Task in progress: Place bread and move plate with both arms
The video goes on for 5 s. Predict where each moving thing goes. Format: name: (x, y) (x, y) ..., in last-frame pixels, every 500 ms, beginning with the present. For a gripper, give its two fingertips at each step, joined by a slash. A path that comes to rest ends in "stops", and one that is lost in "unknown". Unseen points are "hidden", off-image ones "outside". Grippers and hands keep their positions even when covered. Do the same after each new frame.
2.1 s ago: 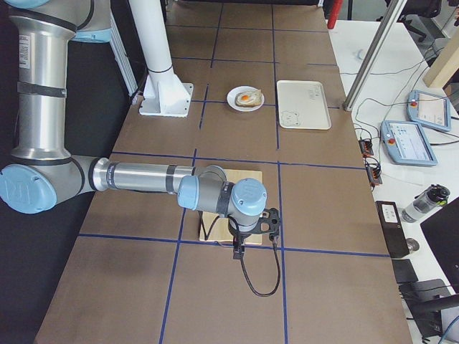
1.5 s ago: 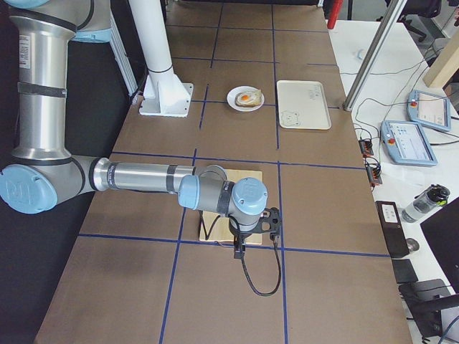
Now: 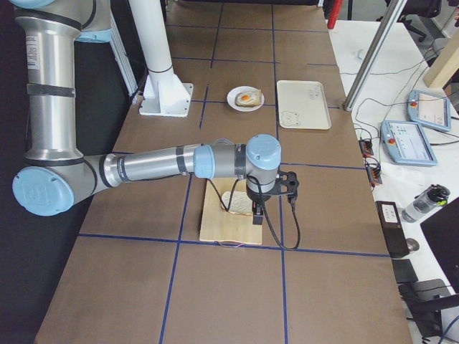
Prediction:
bread slice: (237, 203) (237, 203) (237, 203) (237, 203) (237, 203) (237, 203) (237, 203) (237, 203) (238, 201) (239, 194) (251, 163)
robot's right gripper: (258, 196)/(257, 220) (252, 185)/(250, 207) (247, 194)/(245, 214) (246, 198)/(245, 218) (247, 199)/(245, 218) (243, 203)/(242, 219) (242, 206)/(240, 220) (241, 212)/(241, 215) (242, 211)/(242, 212) (243, 203)/(243, 204) (248, 189)/(248, 190)

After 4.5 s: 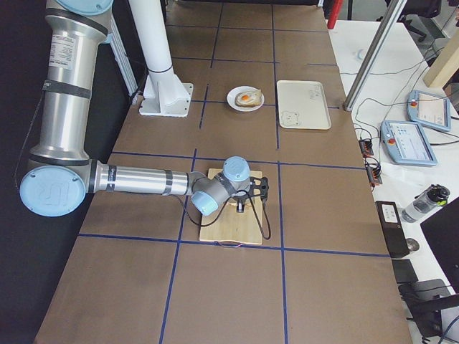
bread slice: (238, 196) (250, 165) (261, 133) (273, 102) (256, 93) (247, 91) stops
robot's left gripper: outside outside outside outside outside outside outside outside outside (261, 2)/(259, 4) (261, 15)/(261, 16)
robot's right gripper: (243, 203)/(243, 205) (247, 191)/(247, 192) (270, 154)/(270, 155) (276, 105)/(276, 106) (253, 91)/(253, 92) (245, 94)/(244, 95) (245, 98)/(245, 99) (247, 100)/(247, 101) (255, 93)/(253, 105) (267, 93)/(265, 109) (271, 107)/(273, 121)

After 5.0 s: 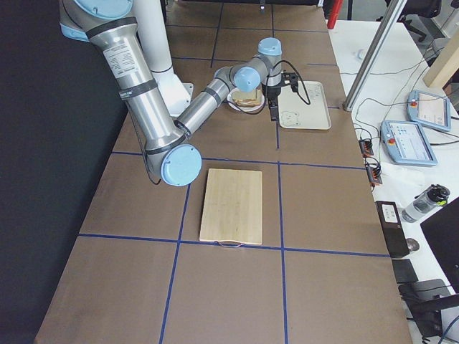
robot's left gripper: (261, 15)/(262, 16) (266, 28)/(268, 28) (259, 51)/(263, 50) (248, 67)/(253, 65) (244, 80)/(248, 78) (242, 87)/(246, 86) (242, 89)/(245, 88) (242, 92)/(245, 91) (242, 92)/(245, 91) (244, 90)/(244, 90) (247, 84)/(247, 84)
robot's right gripper: (271, 108)/(274, 122) (270, 139)/(276, 155) (262, 172)/(267, 192) (261, 186)/(266, 208) (262, 188)/(267, 210) (262, 189)/(266, 211) (262, 187)/(266, 210) (262, 187)/(266, 211) (262, 189)/(266, 212) (262, 190)/(266, 213) (262, 192)/(266, 216)

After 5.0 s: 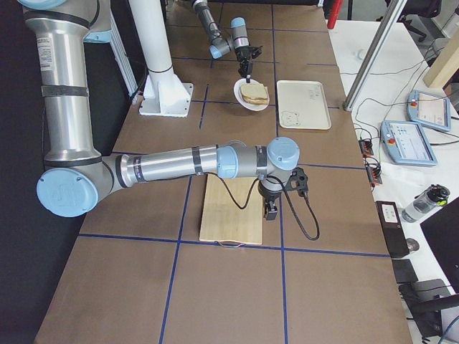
bread slice: (254, 91) (270, 87) (287, 90) (304, 94) stops
white plate with egg toast: (252, 95) (267, 91) (285, 94) (302, 99) stops
robot's left gripper: (247, 84)/(248, 84) (258, 81)/(259, 81) (282, 87)/(283, 86) (291, 91)/(292, 91) (291, 91)/(294, 90) (288, 81)/(296, 79) (283, 56)/(289, 60) (283, 22)/(284, 30) outside/(272, 7) outside/(257, 1) outside/(248, 0)
robot's right gripper: (262, 192)/(266, 216) (263, 193)/(267, 216) (263, 194)/(267, 218) (264, 194)/(268, 218) (264, 194)/(268, 218) (264, 195)/(268, 218) (263, 195)/(268, 219) (262, 197)/(266, 221) (257, 206)/(260, 230) (248, 214)/(249, 239) (245, 216)/(245, 242)

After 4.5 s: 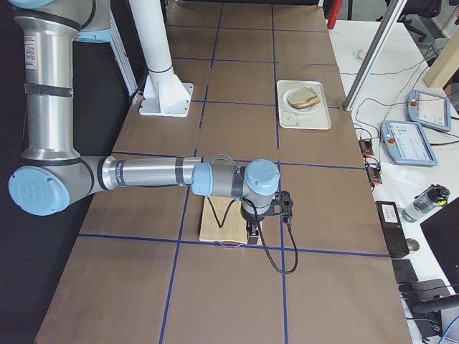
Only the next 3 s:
robot's left gripper: outside/(258, 1) outside/(248, 0) stops
robot's right gripper: (249, 213)/(250, 239) (245, 216)/(245, 242) (243, 219)/(242, 245) (239, 225)/(237, 251) (234, 229)/(231, 255) stops

